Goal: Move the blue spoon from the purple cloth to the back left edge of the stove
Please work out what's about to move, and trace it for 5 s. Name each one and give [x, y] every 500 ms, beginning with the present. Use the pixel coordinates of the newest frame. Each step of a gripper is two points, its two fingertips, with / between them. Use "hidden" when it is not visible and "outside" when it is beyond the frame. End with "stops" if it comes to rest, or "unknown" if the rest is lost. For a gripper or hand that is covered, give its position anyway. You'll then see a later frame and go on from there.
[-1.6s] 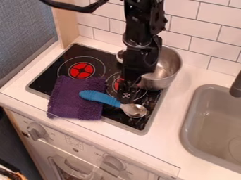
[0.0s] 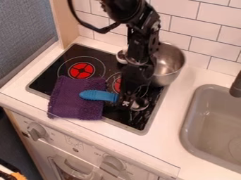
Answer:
blue-handled spoon: [114, 99] [115, 100] [116, 102] [113, 105] [102, 88] [87, 57] [75, 51] [71, 57] [70, 61] stops
purple cloth: [77, 98] [78, 99] [79, 100] [81, 105] stops
black robot gripper: [122, 109]/[129, 94] [121, 114]/[129, 97] [120, 119]/[128, 101] [117, 118]/[122, 105] [109, 98]/[111, 87] [98, 62]/[96, 55] [86, 53]/[83, 47] [82, 59]/[78, 52] [82, 64]/[78, 57] [79, 59]/[73, 50] [76, 54]/[67, 43]

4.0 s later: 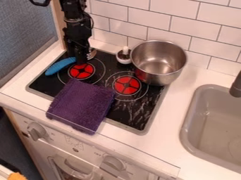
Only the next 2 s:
black robot gripper: [82, 64]/[78, 57] [79, 59]/[73, 50] [76, 54]/[67, 43] [75, 49]/[66, 38] [75, 48]/[66, 37]

